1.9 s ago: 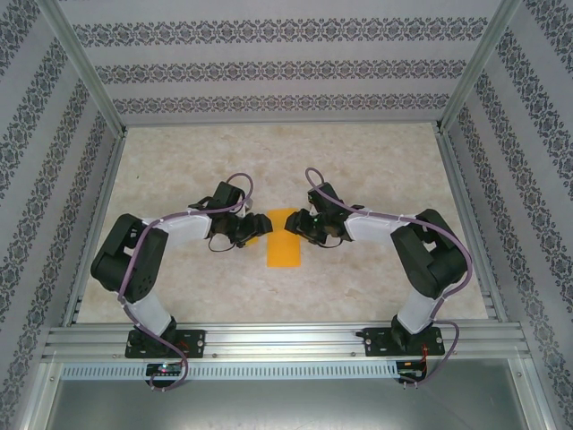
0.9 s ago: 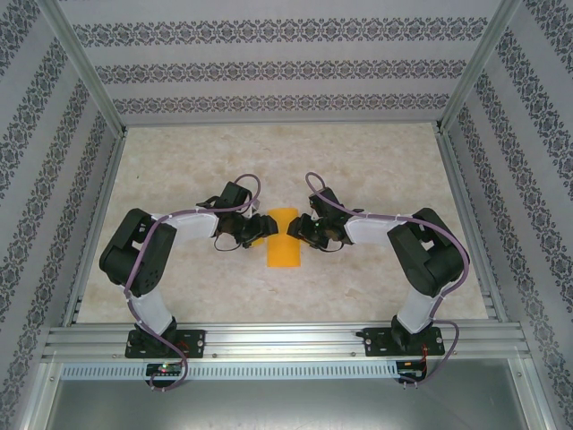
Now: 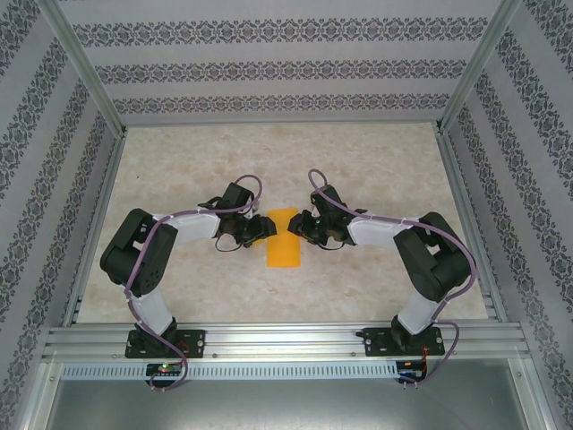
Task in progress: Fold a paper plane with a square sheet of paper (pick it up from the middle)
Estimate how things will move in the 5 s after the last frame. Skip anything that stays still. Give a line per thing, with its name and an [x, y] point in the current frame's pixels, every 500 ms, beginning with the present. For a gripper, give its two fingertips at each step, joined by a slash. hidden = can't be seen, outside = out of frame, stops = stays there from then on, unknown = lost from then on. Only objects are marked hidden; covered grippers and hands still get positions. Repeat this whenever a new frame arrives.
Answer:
robot's left gripper: [264, 241]/[275, 235] [264, 241]/[275, 235] [267, 243]/[277, 237] [265, 242]/[276, 236] [261, 255]/[273, 247] [266, 256]/[277, 249] [267, 260]/[278, 252] [274, 252]/[284, 244] [272, 242]/[281, 234] [278, 236]/[286, 228] [279, 234]/[288, 226]
robot's right gripper: [289, 230]/[297, 235] [290, 235]/[297, 239] [290, 235]/[297, 239] [291, 235]/[297, 239] [291, 235]/[297, 239] [291, 235]/[297, 239] [291, 235]/[297, 239] [290, 235]/[297, 239] [293, 230]/[304, 237] [276, 250]/[292, 247] [264, 262]/[280, 250]

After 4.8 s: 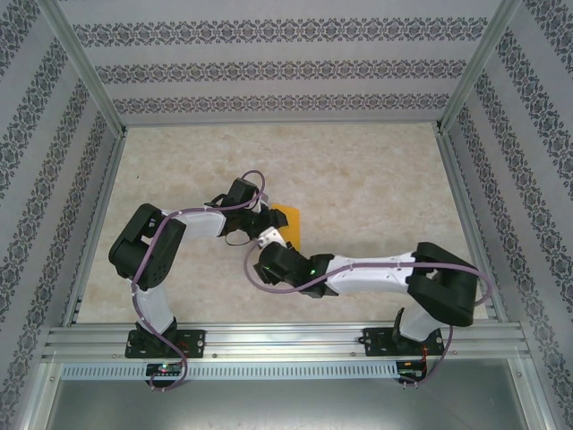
orange sheet of paper: [284, 235] [284, 235] [284, 234] [278, 231] [278, 231] [281, 236] [279, 247] stops
robot's left gripper: [279, 234]/[288, 226] [279, 234]/[287, 226] [277, 234]/[286, 227] [256, 228]/[270, 219] [237, 234]/[251, 226] [242, 238]/[253, 232] [254, 258]/[259, 255] [260, 265]/[263, 264] stops
robot's right gripper: [261, 263]/[278, 252] [271, 260]/[283, 250] [278, 253]/[282, 250] [276, 251]/[276, 250] [271, 251]/[272, 251] [276, 247]/[276, 247] [275, 260]/[275, 260] [272, 262]/[272, 262] [275, 265]/[276, 265] [280, 261]/[280, 261] [282, 256]/[283, 256]

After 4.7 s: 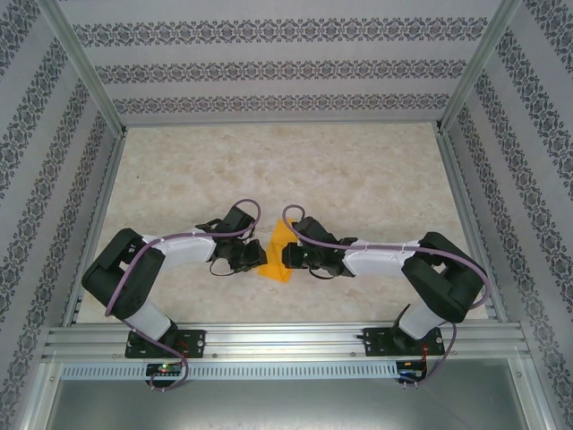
robot's left gripper: [261, 266]/[264, 264] [261, 265]/[265, 264] [261, 264]/[265, 263] [261, 265]/[265, 263] [261, 264]/[265, 263] [261, 264]/[265, 263] [260, 263]/[266, 261] [265, 247]/[270, 245] [278, 244]/[281, 242] [277, 249]/[280, 247] [278, 249]/[280, 247]
robot's right gripper: [283, 258]/[284, 258] [282, 260]/[283, 260] [285, 260]/[286, 260] [287, 259]/[288, 259] [284, 259]/[286, 259] [286, 258]/[287, 258] [286, 258]/[287, 258] [285, 258]/[286, 257] [284, 257]/[286, 257] [284, 257]/[286, 257] [285, 248]/[294, 248]

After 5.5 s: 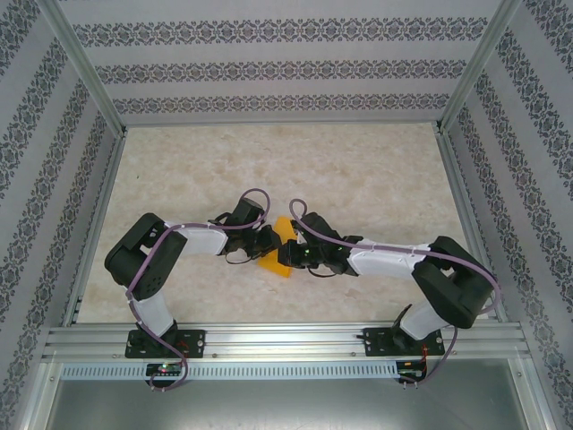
robot's right gripper: [278, 258]/[279, 259] [276, 265]/[278, 265] [276, 269]/[278, 270] [277, 276]/[278, 276] [279, 276]/[280, 276] [285, 281]/[286, 281] [275, 263]/[277, 264] [278, 270]/[278, 271] stops

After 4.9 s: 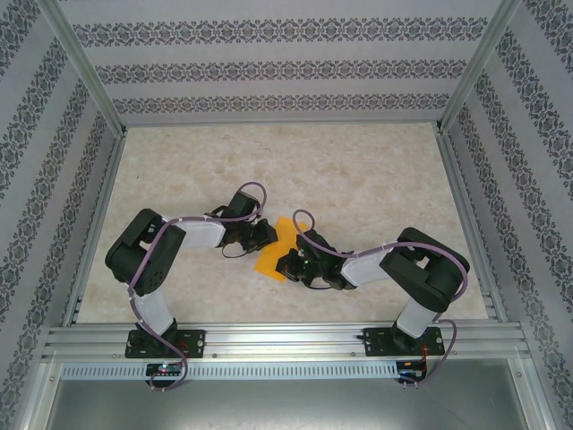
robot's left gripper: [273, 242]/[276, 240] [273, 243]/[276, 241] [273, 243]/[276, 241] [269, 242]/[275, 239] [266, 238]/[268, 237] [273, 255]/[273, 254] stops
robot's right gripper: [276, 271]/[276, 271] [277, 274]/[278, 274] [283, 282]/[284, 283] [296, 263]/[304, 268] [289, 251]/[301, 258] [288, 245]/[300, 253] [285, 241]/[295, 249] [286, 239]/[297, 247] stops

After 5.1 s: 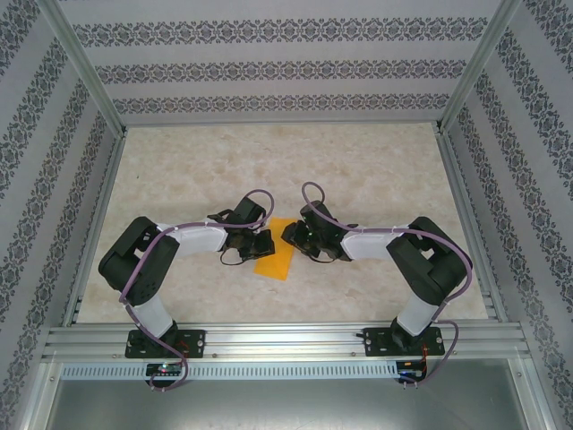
orange sheet of paper: [278, 248] [278, 248] [287, 239] [298, 227] [307, 237] [300, 247] [294, 251] stops
robot's left gripper: [270, 253]/[272, 253] [270, 253]/[272, 253] [270, 253]/[272, 253] [254, 231]/[261, 229] [220, 241]/[229, 237] [192, 243]/[200, 238] [194, 245]/[203, 238] [253, 246]/[266, 241] [273, 245]/[282, 241] [274, 241]/[283, 238] [281, 243]/[285, 242]
robot's right gripper: [284, 238]/[292, 243] [280, 243]/[288, 248] [281, 251]/[283, 253] [299, 233]/[299, 233] [332, 231]/[332, 231] [292, 252]/[295, 251] [274, 259]/[293, 258] [309, 252]/[316, 255] [299, 257]/[303, 259] [291, 262]/[296, 264] [304, 251]/[311, 255]

